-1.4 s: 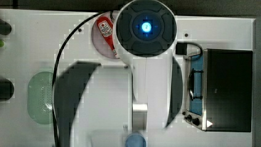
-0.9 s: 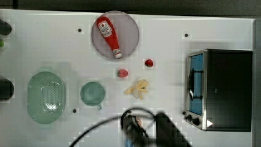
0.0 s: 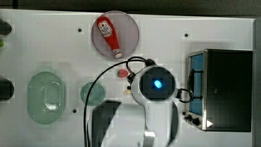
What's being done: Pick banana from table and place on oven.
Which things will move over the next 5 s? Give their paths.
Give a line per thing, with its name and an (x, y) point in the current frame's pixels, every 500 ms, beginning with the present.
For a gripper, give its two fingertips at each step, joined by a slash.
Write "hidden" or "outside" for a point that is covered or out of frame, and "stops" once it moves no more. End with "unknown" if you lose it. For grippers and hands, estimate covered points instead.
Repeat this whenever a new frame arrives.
peeled yellow toy banana: (137, 89) hidden hidden (137, 89) (137, 89) (137, 87) (139, 85) (146, 87) (189, 89) hidden hidden
gripper: (148, 103)/(134, 85) (143, 97)/(131, 82) (147, 98)/(137, 84) (144, 97)/(135, 85) (139, 91)/(135, 86) (139, 88)/(135, 83) (140, 89)/(134, 82) (150, 91)/(145, 84) (199, 93)/(194, 85) (234, 99)/(228, 93) (233, 100)/(222, 93)

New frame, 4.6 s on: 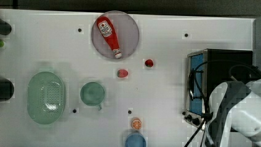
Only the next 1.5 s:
gripper: (233, 101)/(228, 96) (236, 100)/(221, 90) (247, 97)/(226, 84) (222, 88)/(198, 77)

